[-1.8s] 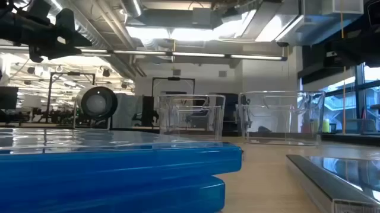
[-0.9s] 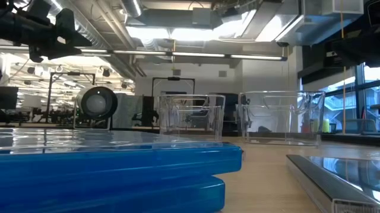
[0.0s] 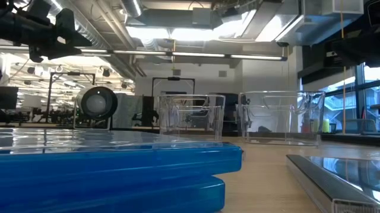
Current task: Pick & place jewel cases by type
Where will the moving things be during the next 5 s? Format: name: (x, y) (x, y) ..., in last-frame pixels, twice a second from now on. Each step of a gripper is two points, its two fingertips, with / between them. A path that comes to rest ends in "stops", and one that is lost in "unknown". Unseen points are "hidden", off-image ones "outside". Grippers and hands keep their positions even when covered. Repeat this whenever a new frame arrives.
robot's left gripper: (83, 52)/(93, 45) (83, 52)/(93, 45) (83, 52)/(93, 45) (83, 52)/(93, 45) (89, 48)/(96, 38) (93, 54)/(100, 46) (105, 74)/(111, 68) (134, 57)/(132, 56) (172, 61)/(170, 66) (159, 43)/(145, 51) (85, 49)/(24, 70)
robot's right gripper: (345, 42)/(335, 45) (345, 42)/(335, 45) (345, 42)/(335, 45) (345, 40)/(335, 43) (345, 37)/(335, 41) (345, 19)/(335, 23) (326, 29)/(319, 34) (319, 1)/(313, 6) outside outside (219, 25)/(219, 38)

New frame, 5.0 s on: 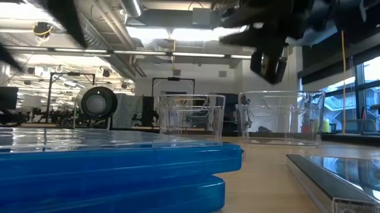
translucent blue disc case: (102, 161) (102, 161) (104, 160) (105, 160) (108, 160) (112, 160) (117, 159) (121, 150) (125, 137) (126, 122) (110, 102)
translucent blue disc case: (89, 182) (89, 182) (91, 182) (94, 181) (95, 181) (96, 181) (99, 180) stops
robot's left gripper: (85, 49)/(24, 70) (40, 72)/outside (42, 64)/outside (11, 119)/outside (31, 106)/outside (60, 110)/outside (58, 109)/outside (78, 110)/outside (79, 112)/(1, 145) (71, 95)/outside outside
robot's right gripper: (219, 25)/(219, 38) (196, 68)/(198, 81) (201, 64)/(201, 81) (195, 52)/(199, 91) (194, 64)/(202, 101) (185, 76)/(199, 114) (163, 98)/(180, 137) (162, 101)/(178, 138) (166, 97)/(176, 130) (166, 81)/(169, 99) (157, 65)/(158, 78)

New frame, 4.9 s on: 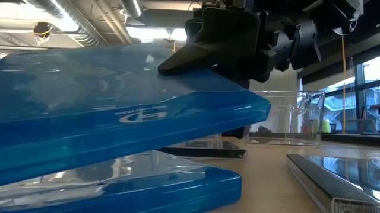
translucent blue disc case: (113, 106) (100, 82) (101, 60) (160, 50) (223, 46) (271, 69) (276, 91) (275, 102) (276, 107) (280, 114) (278, 114)
robot's right gripper: (158, 67)/(160, 82) (145, 31)/(144, 42) (129, 26)/(128, 34) (152, 25)/(152, 30) (234, 27)/(235, 30) (285, 61)/(288, 63) (283, 84)/(286, 85) (280, 93)/(283, 95) (278, 93)/(285, 96) (278, 97)/(286, 100) (274, 108)/(282, 111)

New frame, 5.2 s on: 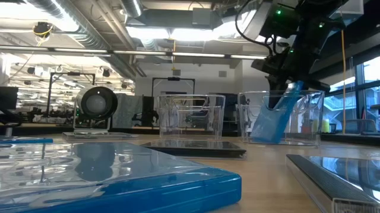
translucent blue disc case: (277, 114) (269, 116) (268, 115) (275, 115) (271, 112) (287, 117) (286, 128) (286, 140) stops
robot's right gripper: (270, 110)/(278, 112) (263, 111)/(272, 113) (263, 108)/(270, 110) (273, 107)/(280, 109) (265, 94)/(273, 96) (295, 102)/(303, 103) (292, 92)/(300, 94) (307, 95)/(316, 96) (287, 85)/(293, 87) (289, 81)/(291, 84) (288, 80)/(290, 83)

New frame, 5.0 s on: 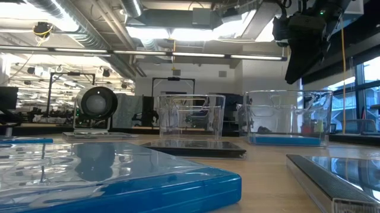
robot's left gripper: outside (127, 2)/outside (134, 11)/(146, 12) (137, 20)/(148, 20) (175, 21)/(184, 8) (252, 42)/(265, 31) (272, 68)/(292, 53) (287, 110)/(311, 107) (286, 109)/(310, 106) (285, 112)/(307, 110) (285, 112)/(307, 110)
robot's right gripper: (288, 80)/(290, 83) (288, 80)/(290, 83) (288, 80)/(290, 83) (288, 80)/(290, 83) (281, 77)/(283, 80) (267, 57)/(267, 63) outside/(306, 6) outside/(374, 89) outside outside outside

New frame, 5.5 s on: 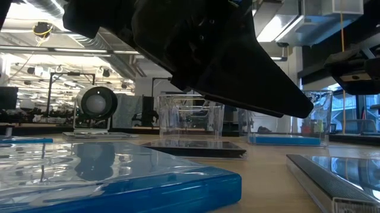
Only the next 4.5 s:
clear jewel case with black spine: (347, 180) (346, 181) (338, 181) (324, 168) (318, 162) (320, 161) (320, 161) (318, 160) stops
robot's left gripper: (285, 111)/(307, 110) (285, 111)/(306, 110) (285, 110)/(306, 111) (262, 131)/(275, 141) (235, 154)/(251, 167) (240, 165)/(261, 180) (240, 160)/(258, 176) (236, 161)/(252, 177) (238, 160)/(253, 176) (237, 175)/(252, 187)
robot's right gripper: outside outside outside/(371, 169) (336, 173)/(318, 162) (321, 158)/(308, 149) (343, 83)/(328, 81) outside/(364, 120) outside/(365, 150) outside/(369, 156) outside

